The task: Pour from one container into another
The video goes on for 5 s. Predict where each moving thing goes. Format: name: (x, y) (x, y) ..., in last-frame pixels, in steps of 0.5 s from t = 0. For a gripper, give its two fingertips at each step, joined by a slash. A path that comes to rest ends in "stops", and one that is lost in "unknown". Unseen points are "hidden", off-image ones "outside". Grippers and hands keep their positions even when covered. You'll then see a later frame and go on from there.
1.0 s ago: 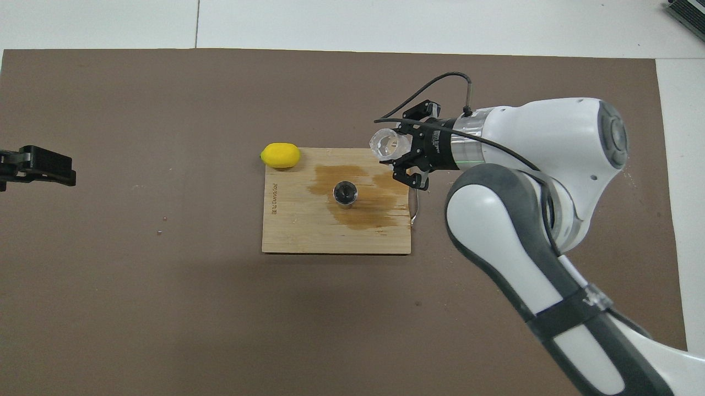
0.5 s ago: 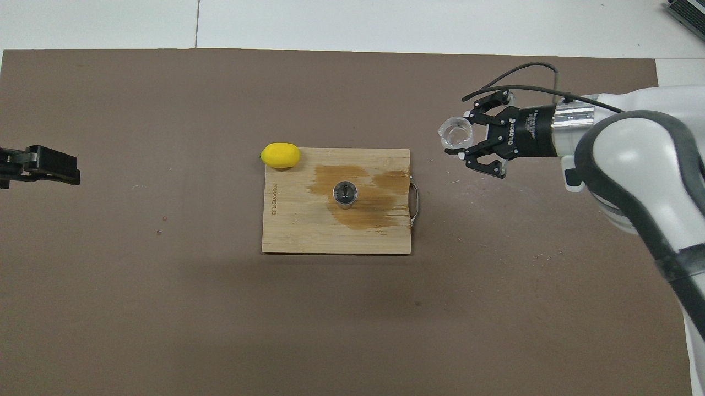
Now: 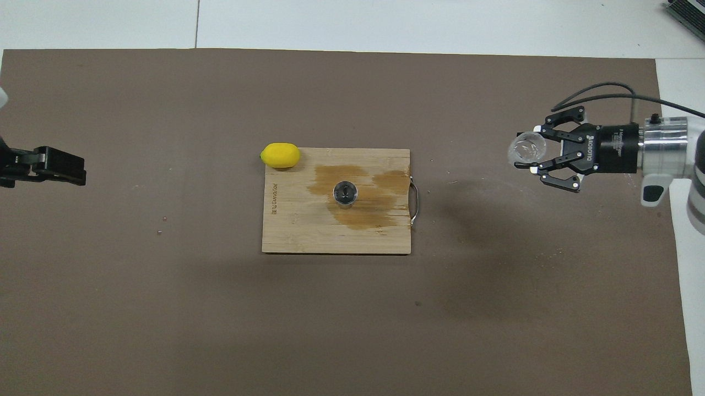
small clear glass cup: (525, 150) (551, 159) (508, 163) (490, 172) (487, 183) (488, 189) (491, 192) stops
robot's right gripper: (513, 163)/(516, 137) (539, 169)/(542, 146) (494, 171)/(498, 149) (476, 182)/(479, 161) (476, 194)/(480, 174) (480, 195)/(484, 175) (482, 200)/(485, 179) (483, 201)/(486, 181) (486, 206)/(491, 179) (485, 215)/(490, 178) (497, 217)/(500, 177)

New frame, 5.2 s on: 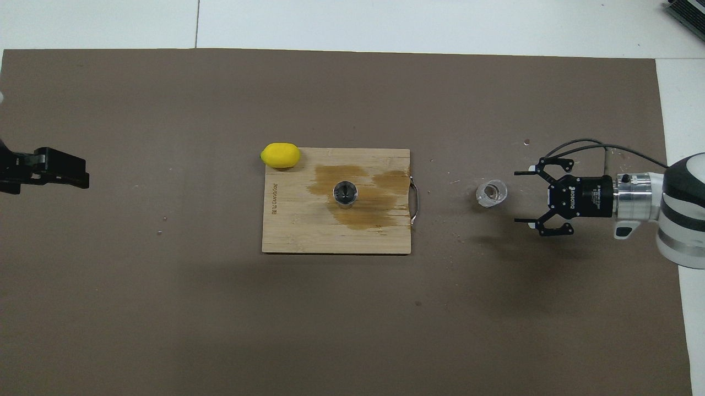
robot's right gripper: (515, 217)/(515, 175) (553, 222)/(537, 181) (583, 216)/(548, 187) (622, 195)/(574, 177) (658, 201)/(602, 188) (670, 195)/(612, 185) (668, 193)/(608, 184) (668, 200)/(606, 193) (669, 201)/(607, 194) (680, 201)/(619, 193) (676, 201)/(614, 193)

